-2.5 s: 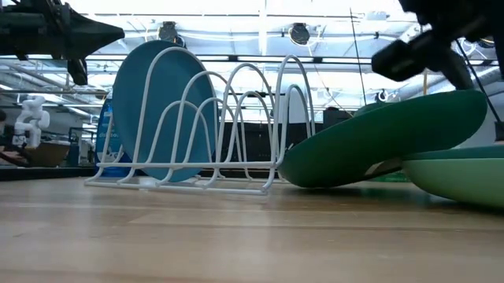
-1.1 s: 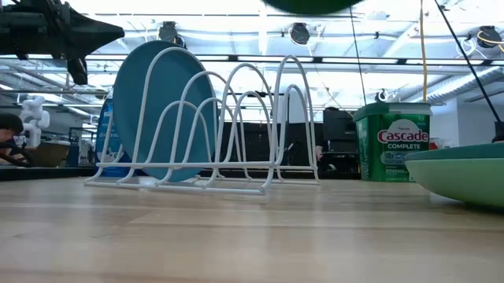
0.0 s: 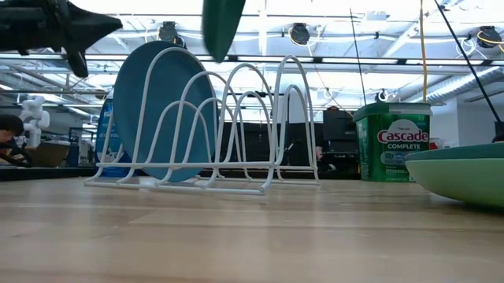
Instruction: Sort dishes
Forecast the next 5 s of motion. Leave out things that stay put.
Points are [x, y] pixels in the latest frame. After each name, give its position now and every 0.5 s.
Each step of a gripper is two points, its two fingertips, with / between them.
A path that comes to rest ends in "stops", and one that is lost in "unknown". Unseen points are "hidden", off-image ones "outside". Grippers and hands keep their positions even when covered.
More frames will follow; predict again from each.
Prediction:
dark green plate: [224, 0] [215, 31] [206, 63] [196, 94] [181, 85] [184, 97] [187, 108] [189, 112] stops
robot's left gripper: [120, 22]/[120, 22] [115, 8]/[115, 8] [115, 9]/[115, 9] [115, 9]/[115, 9] [115, 9]/[115, 9] [116, 11]/[116, 11] [117, 14]/[117, 14] [119, 17]/[119, 17] [121, 24]/[121, 24] stops
robot's right gripper: outside outside [203, 5]/[205, 10] outside/[211, 23] outside/[209, 20] [184, 10]/[202, 28] [176, 29]/[199, 41] [176, 5]/[194, 20] [377, 16]/[370, 49] outside outside

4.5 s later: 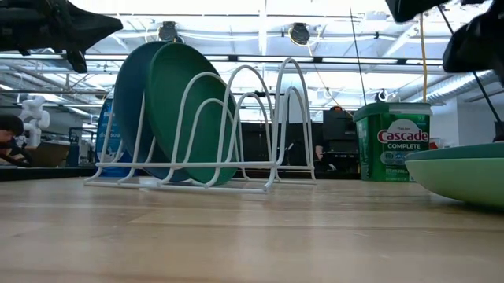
teal plate: [502, 165] [502, 163] [485, 138] [453, 96] [421, 55] [326, 9] [235, 0] [193, 16] [209, 63] [218, 108] [220, 108]
light green plate: [502, 180] [502, 180] [495, 180] [479, 181] [463, 181] stops
robot's right gripper: outside outside outside outside outside outside outside outside [164, 42]/[165, 42] [165, 52]/[175, 54] outside

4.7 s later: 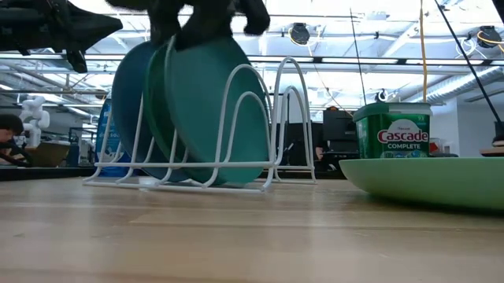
teal plate: [217, 108] [222, 108] [228, 110] [233, 112] stops
light green plate: [463, 181] [463, 181] [463, 181] [463, 181] [463, 181] [463, 181] [427, 151] [377, 68] [327, 0] [279, 0] [233, 5]
robot's right gripper: [158, 44]/[178, 46] outside [187, 35]/[215, 41] [198, 43]/[223, 48] [393, 27]/[399, 43] [424, 178]/[433, 172] [391, 190]/[393, 189] outside outside outside outside

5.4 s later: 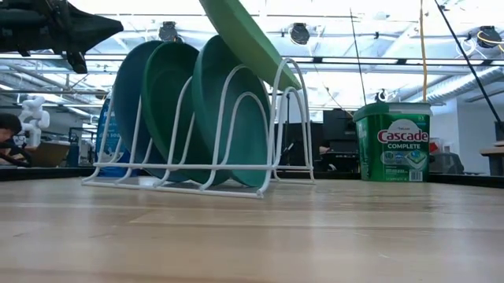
light green plate: [244, 23] [249, 29] [252, 26] [256, 32] [257, 51] [254, 70] [254, 66] [265, 83] [277, 100] [280, 106] [281, 108]
white wire dish rack: [201, 127] [209, 127] stops
robot's right gripper: outside outside [204, 0]/[205, 1] outside outside outside/[217, 3] outside outside [244, 11]/[274, 14] [260, 34]/[289, 34] outside/[265, 3]

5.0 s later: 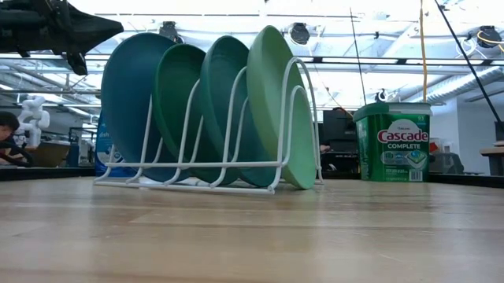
robot's left gripper: [122, 27]/[122, 27] [119, 18]/[119, 18] [115, 11]/[115, 11] [114, 5]/[114, 5] [116, 21]/[116, 21] [115, 37]/[115, 37] [117, 51]/[117, 51] [114, 86]/[114, 86] [124, 64]/[124, 64] stops
robot's right gripper: outside/[265, 3] outside outside outside outside [437, 37]/[437, 37] [446, 37]/[446, 37] stops

